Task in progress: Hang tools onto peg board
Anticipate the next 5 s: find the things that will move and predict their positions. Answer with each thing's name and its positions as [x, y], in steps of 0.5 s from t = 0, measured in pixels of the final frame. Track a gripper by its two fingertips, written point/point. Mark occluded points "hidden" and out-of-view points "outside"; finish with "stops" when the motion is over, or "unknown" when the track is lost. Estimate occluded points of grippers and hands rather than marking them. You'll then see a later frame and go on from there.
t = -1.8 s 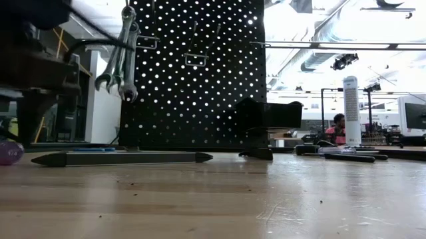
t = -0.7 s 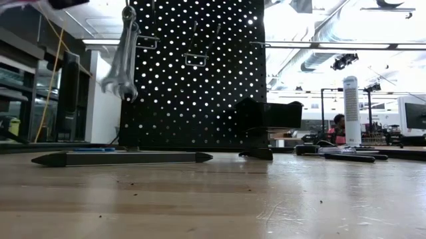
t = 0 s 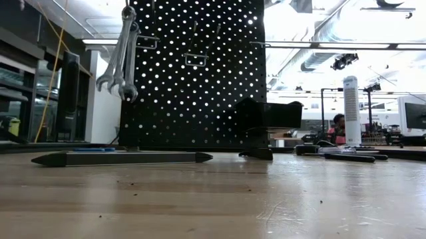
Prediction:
robot's right gripper: outside outside outside outside outside outside outside outside [395, 63]/[418, 64] [344, 95]/[366, 99] [339, 140]/[354, 144]

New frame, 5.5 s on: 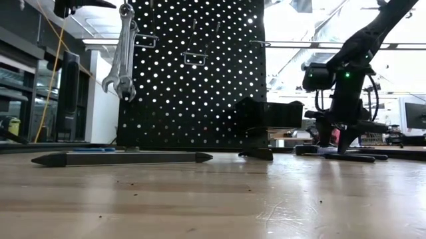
clear-handled screwdriver: [335, 151] [335, 151] [345, 133] hidden hidden hidden hidden hidden hidden hidden hidden
black-handled pliers: [350, 157] [352, 157] [373, 159] stops
robot's left gripper: outside [118, 4]/outside outside outside outside outside outside outside outside outside outside
robot's right gripper: [327, 152]/[341, 157] [338, 158]/[344, 160] [326, 97]/[331, 99] outside outside outside outside outside outside outside outside

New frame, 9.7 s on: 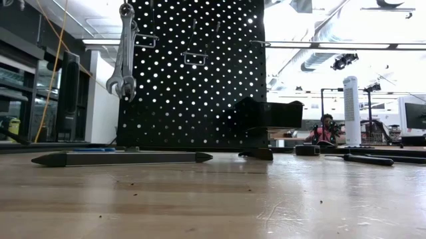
robot's left gripper: outside outside outside outside outside outside outside outside [35, 83]/[34, 80] [60, 120]/[64, 111] [74, 137]/[79, 133]
robot's right gripper: outside outside [337, 21]/[344, 34] [344, 8]/[344, 9] [332, 8]/[332, 8] [323, 15]/[323, 15] [329, 14]/[329, 14] [330, 13]/[330, 13] [328, 13]/[328, 13] stops

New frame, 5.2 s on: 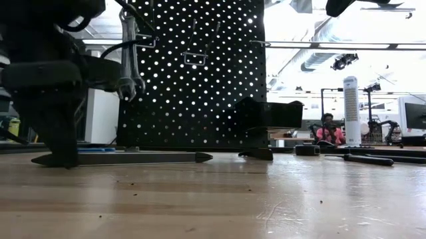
black spirit level: [121, 159] [108, 157] [90, 151] [81, 64] hidden hidden hidden hidden hidden hidden hidden
robot's left gripper: [77, 155]/[78, 154] [63, 168]/[67, 171] [16, 144]/[13, 141] outside outside outside outside outside outside outside outside
robot's right gripper: [327, 15]/[327, 15] [330, 16]/[330, 16] [330, 16]/[330, 16] [328, 17]/[328, 17] [324, 18]/[324, 18] [311, 26]/[311, 26] [314, 26]/[314, 26] [312, 27]/[312, 27] [307, 28]/[307, 28] [301, 30]/[301, 30] outside

